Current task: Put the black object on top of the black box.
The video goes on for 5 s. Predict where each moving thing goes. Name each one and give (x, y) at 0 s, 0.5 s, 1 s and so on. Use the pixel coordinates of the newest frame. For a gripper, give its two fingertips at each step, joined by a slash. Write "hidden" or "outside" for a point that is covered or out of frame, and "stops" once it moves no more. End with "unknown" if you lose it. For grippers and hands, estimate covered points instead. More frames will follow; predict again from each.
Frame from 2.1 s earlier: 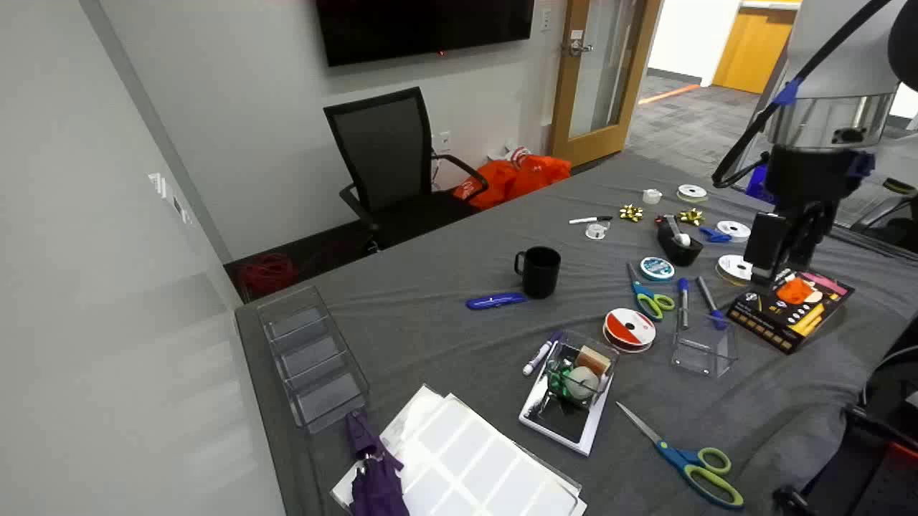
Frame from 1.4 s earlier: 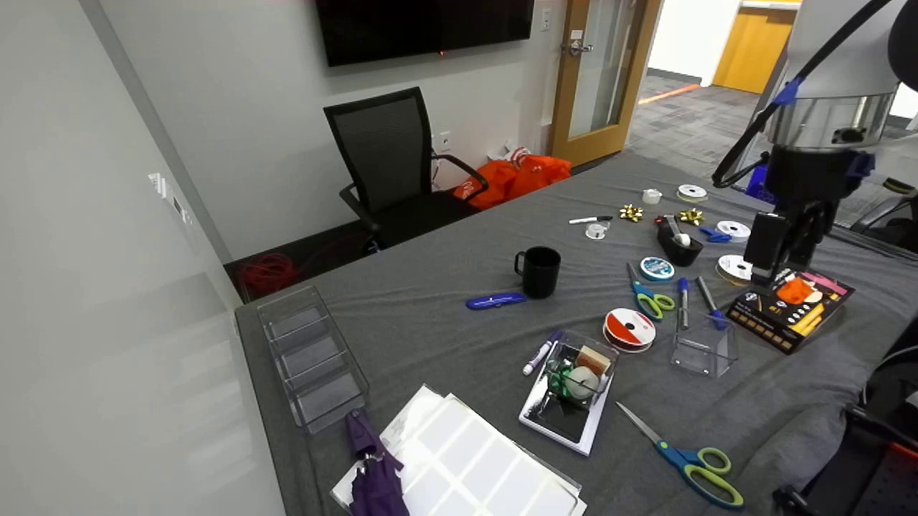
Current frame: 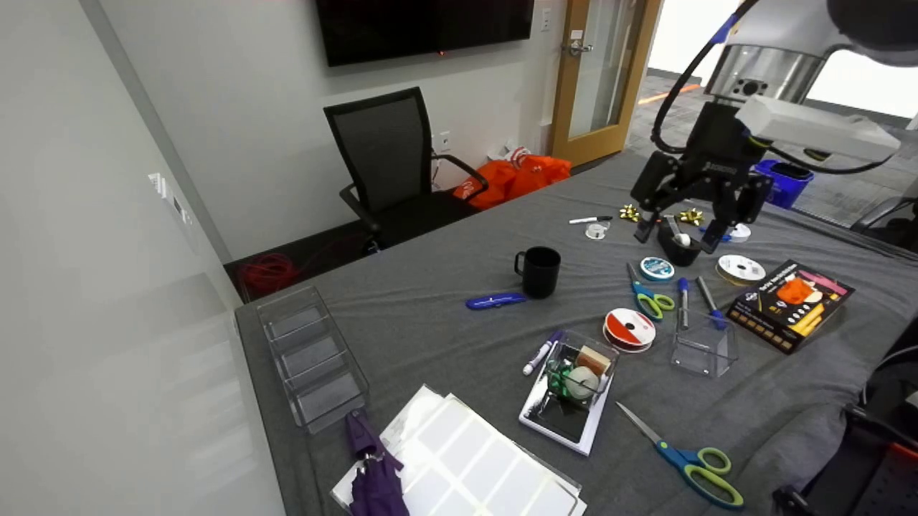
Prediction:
gripper: (704, 246)/(646, 238) (662, 232)/(605, 219) (639, 208)/(586, 194) (644, 192)/(591, 180) (667, 181)/(617, 174) (704, 175)/(662, 175) (682, 171)/(649, 177) (682, 171)/(649, 177) (702, 201)/(667, 202) (709, 224)/(673, 224) (697, 238)/(662, 237)

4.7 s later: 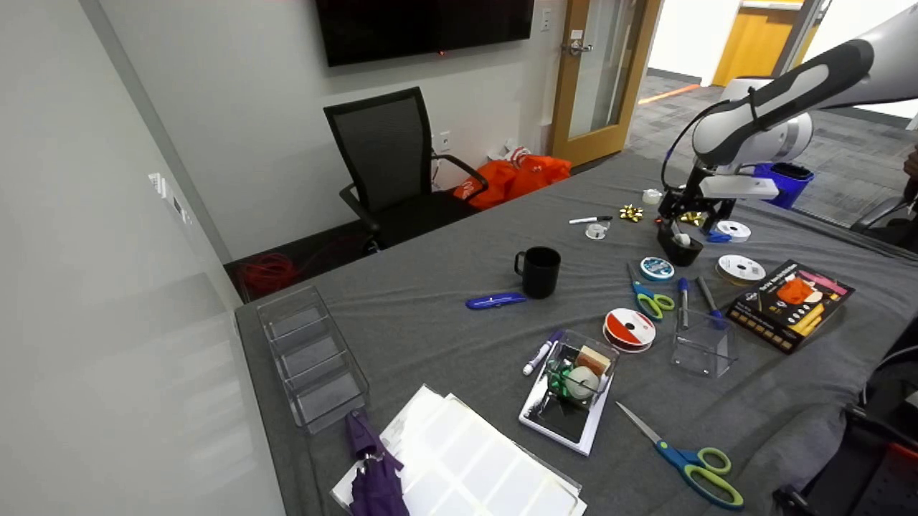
black tape dispenser: (678, 241) (678, 241) (678, 241) (678, 241) (678, 241) (678, 241) (678, 241) (680, 240) (693, 242) (720, 243) (754, 244)
gripper: (704, 232)/(668, 231) (694, 242)/(659, 242) (697, 241)/(662, 241) (708, 237)/(673, 237) (710, 238)/(675, 240) (692, 248)/(659, 248) (687, 250)/(665, 250) (691, 251)/(668, 251) (704, 249)/(683, 252) (735, 250)/(718, 257) (769, 245)/(758, 255)

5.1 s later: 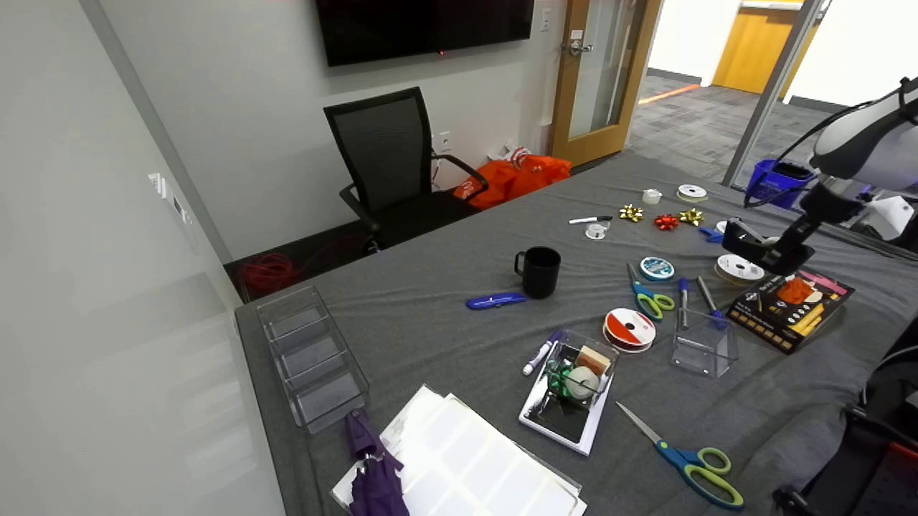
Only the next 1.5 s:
black tape dispenser: (765, 248) (794, 277) (798, 288) (799, 288)
gripper: (779, 251)/(769, 261) (811, 282)/(802, 293) (817, 280)/(804, 296) (820, 263)/(807, 280)

